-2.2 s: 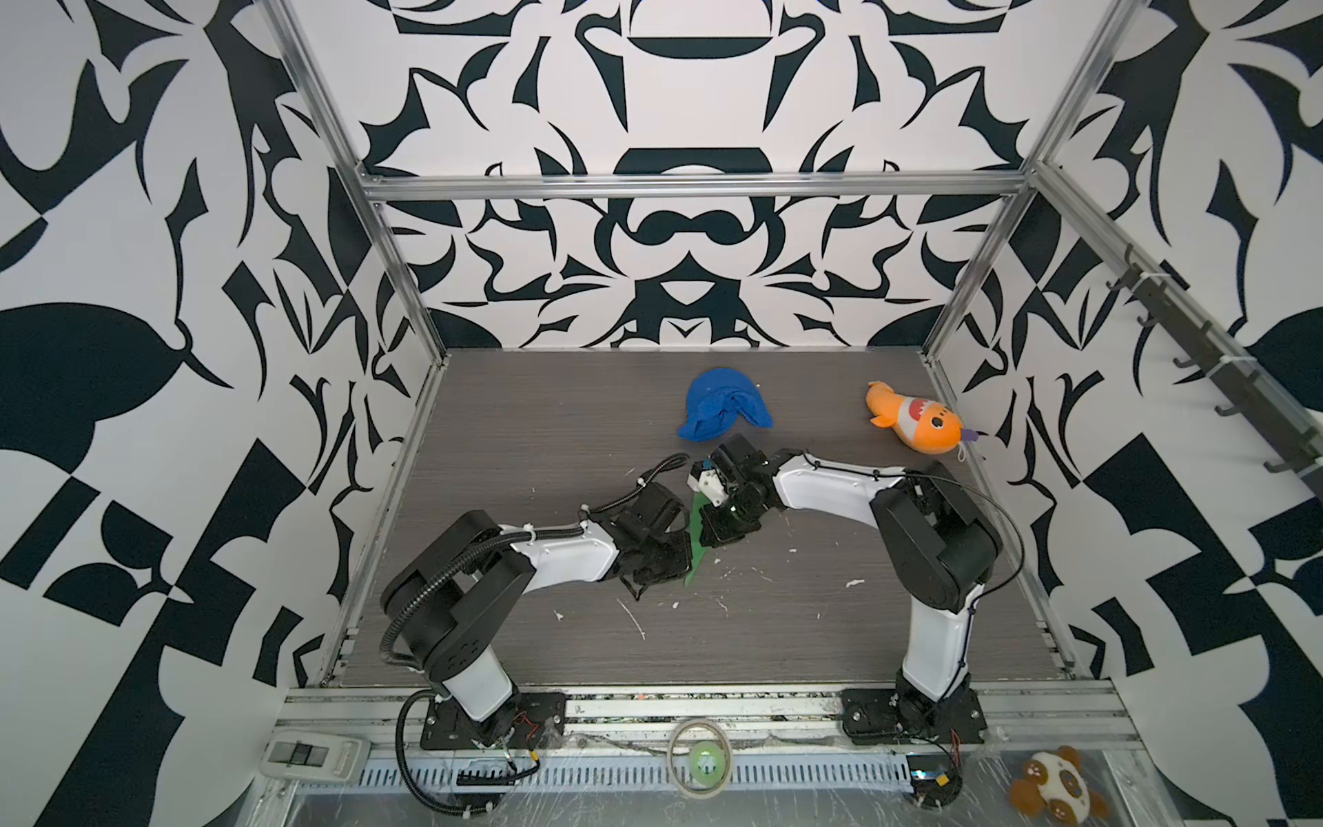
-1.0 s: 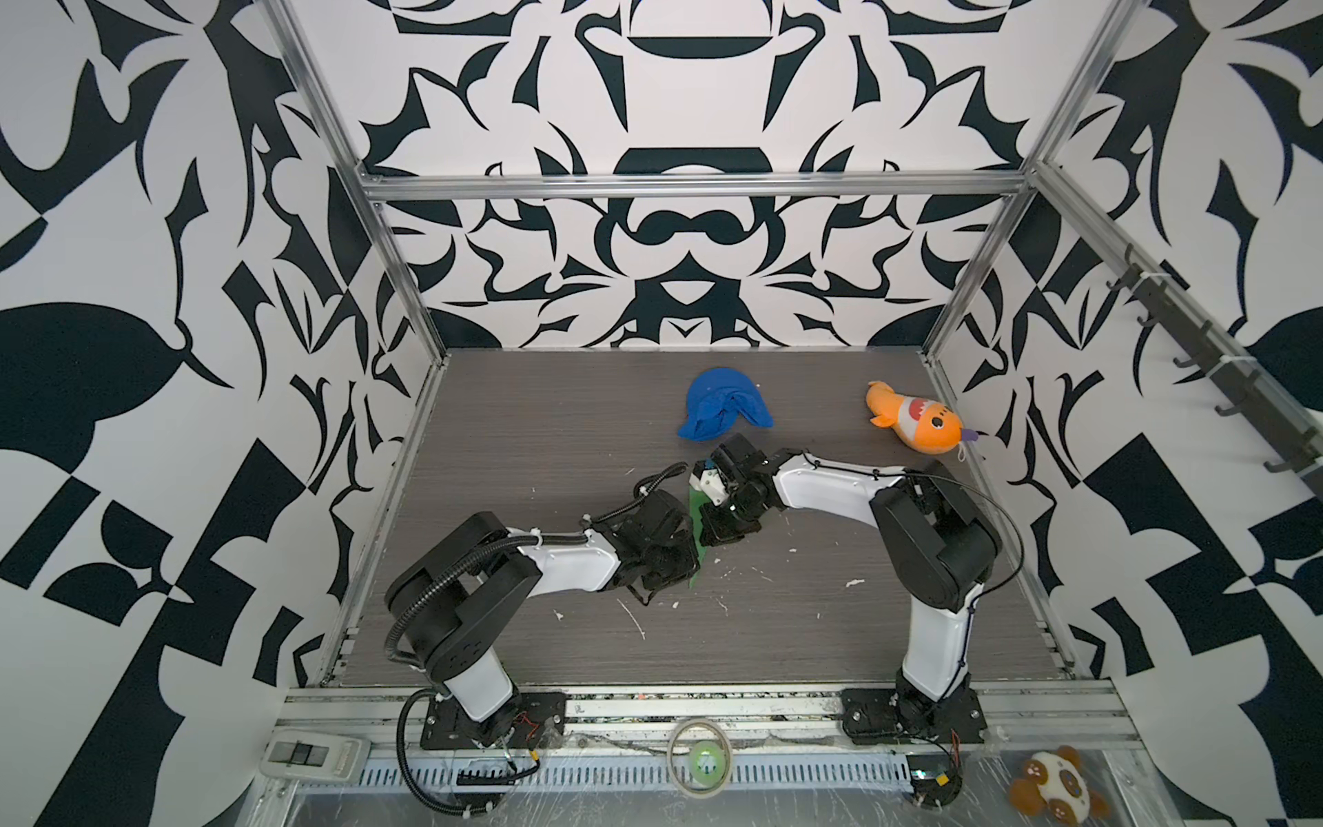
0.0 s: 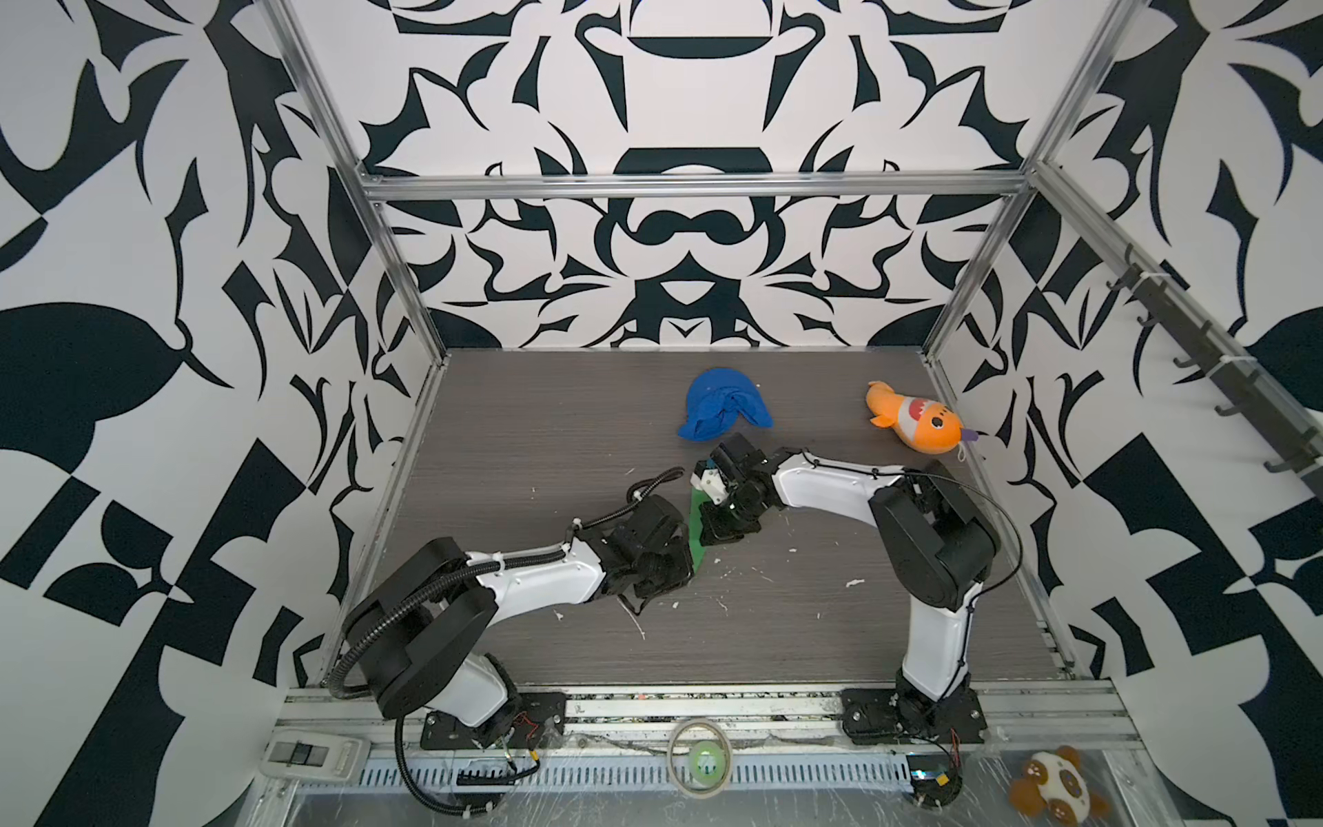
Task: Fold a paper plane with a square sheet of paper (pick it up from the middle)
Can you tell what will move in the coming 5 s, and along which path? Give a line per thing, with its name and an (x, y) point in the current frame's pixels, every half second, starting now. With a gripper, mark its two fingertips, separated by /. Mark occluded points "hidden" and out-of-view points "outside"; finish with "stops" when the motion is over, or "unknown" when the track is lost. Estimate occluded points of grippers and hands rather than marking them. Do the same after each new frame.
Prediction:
robot's left gripper: (691, 573)/(691, 573) (694, 564)/(694, 564) (669, 582)/(672, 581) (673, 568)/(675, 568) (670, 565)/(670, 565) (671, 568)/(671, 567) (671, 568)/(671, 568) (665, 563)/(676, 557) (599, 518)/(637, 496) (540, 534)/(584, 507) (533, 540)/(577, 513)
robot's right gripper: (703, 544)/(703, 544) (703, 544)/(703, 544) (700, 544)/(700, 544) (684, 547)/(684, 547) (683, 549)/(683, 549) (685, 547)/(685, 547) (711, 518)/(711, 518) (734, 483)/(734, 482) (702, 519)/(727, 514) (659, 518)/(684, 513) (677, 520)/(693, 517)

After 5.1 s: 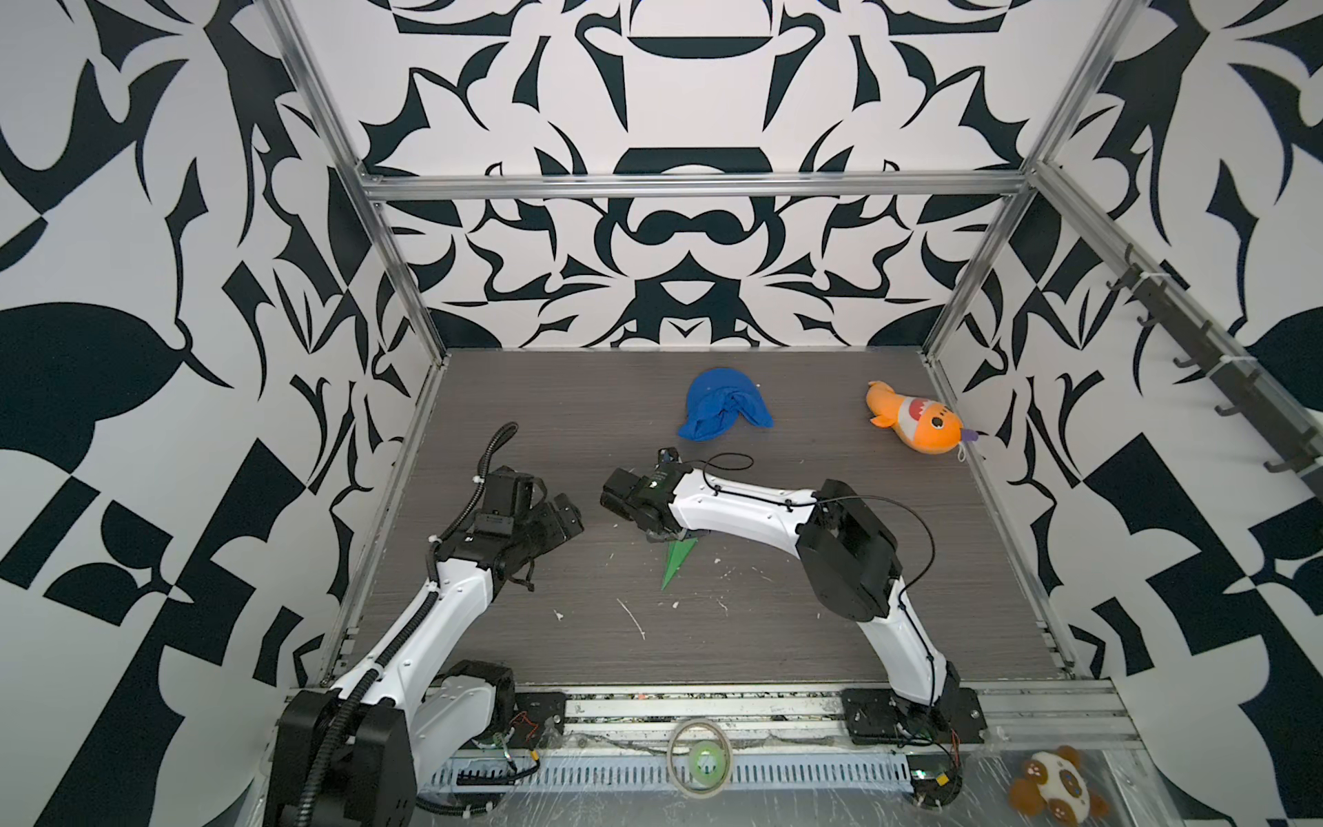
green paper plane: (690, 525) (679, 527) (659, 512) (666, 522) (679, 527) (681, 527) stops
robot's left gripper: (533, 540)/(577, 513) (540, 538)/(583, 511) (564, 521)/(597, 490) (598, 529)/(626, 500) (652, 519)/(675, 501) (660, 521)/(682, 504) (659, 530)/(683, 514) (662, 529)/(684, 514) (661, 519)/(683, 505) (673, 521)/(694, 508) (677, 535)/(699, 521)
robot's right gripper: (679, 520)/(693, 518) (695, 513)/(695, 513) (663, 493)/(663, 493) (679, 513)/(679, 513) (695, 516)/(695, 516) (694, 514)/(694, 514) (703, 517)/(707, 519) (699, 532)/(707, 534) stops

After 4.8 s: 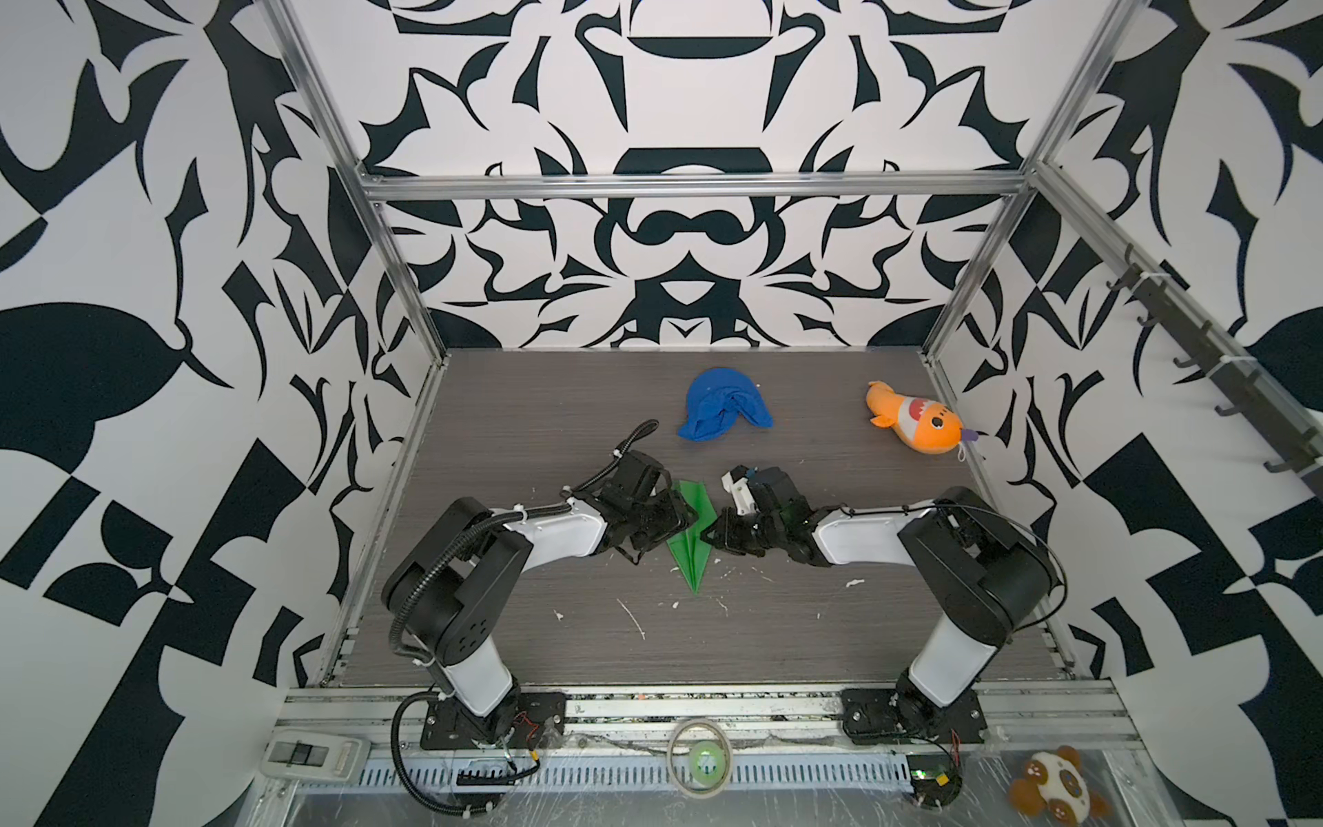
green paper plane: (690, 527) (691, 527) (692, 527) (692, 527) (692, 527) (692, 527) (674, 524) (653, 530) (642, 539) stops
robot's left gripper: (676, 530)/(698, 517) (677, 546)/(699, 532) (684, 550)/(706, 537) (686, 558)/(705, 546) (685, 555)/(703, 547) (687, 550)/(695, 547) (684, 545)/(685, 545) (643, 551)/(645, 551) (632, 563)/(641, 563) (635, 562)/(641, 562) (642, 557)/(646, 557)
robot's right gripper: (702, 536)/(702, 536) (704, 537)/(704, 537) (704, 537)/(704, 537) (704, 538)/(704, 538) (696, 534)/(700, 535) (695, 533)/(699, 535) (704, 526)/(710, 528) (725, 515)/(732, 517) stops

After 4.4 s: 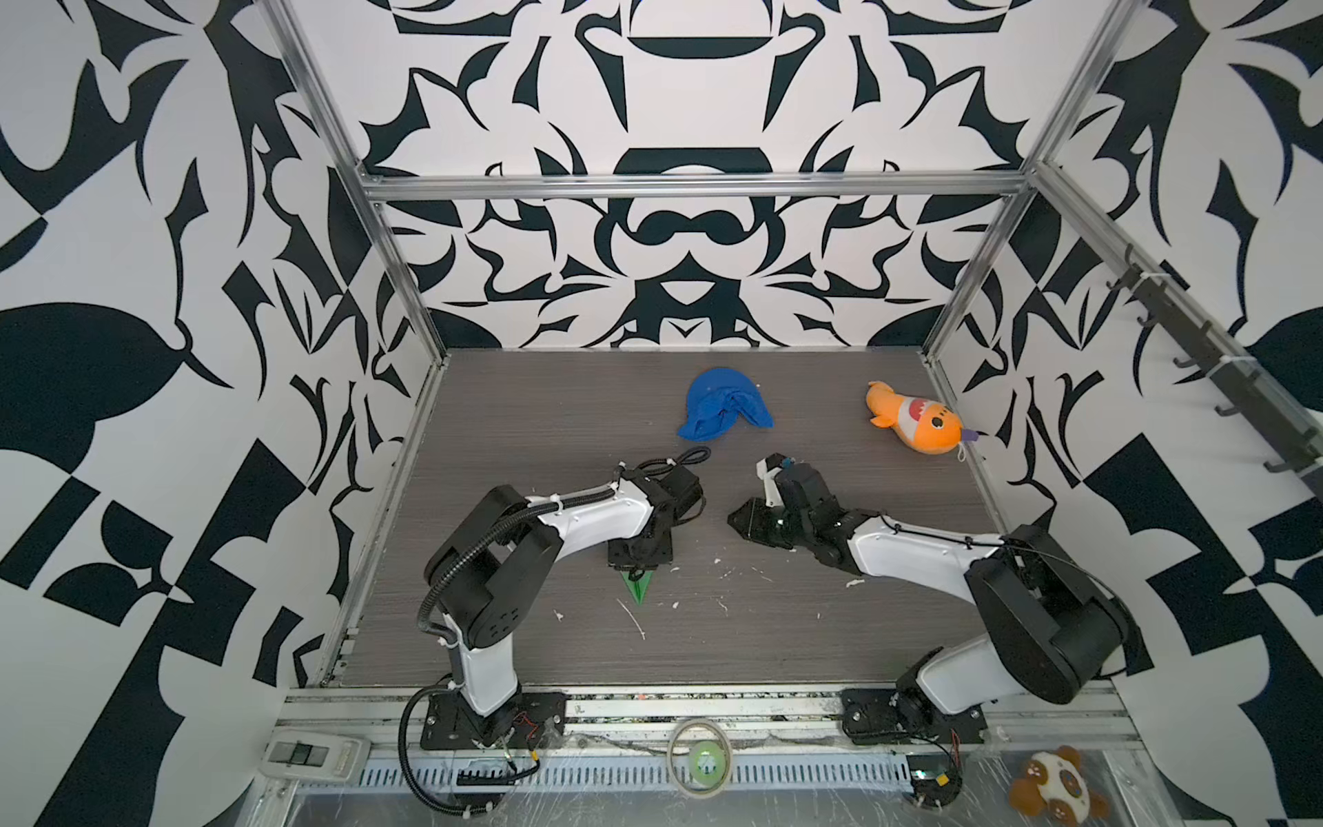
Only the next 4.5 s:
green paper plane: (641, 542) (644, 540) (647, 538) (665, 508) (669, 497) stops
robot's left gripper: (633, 563)/(641, 563) (641, 556)/(645, 556) (642, 560)/(647, 560) (665, 520)/(669, 520) (664, 514)/(673, 514) (655, 489)/(680, 489) (520, 470)/(575, 450) (444, 509)/(498, 484) (462, 488)/(514, 473) (473, 477)/(522, 465)
robot's right gripper: (728, 519)/(735, 521) (728, 522)/(735, 524) (728, 522)/(734, 524) (740, 515)/(747, 518) (747, 520)/(754, 522) (751, 487)/(770, 492) (826, 430)/(880, 434) (871, 476)/(924, 486) (837, 478)/(889, 479) (827, 475)/(877, 473)

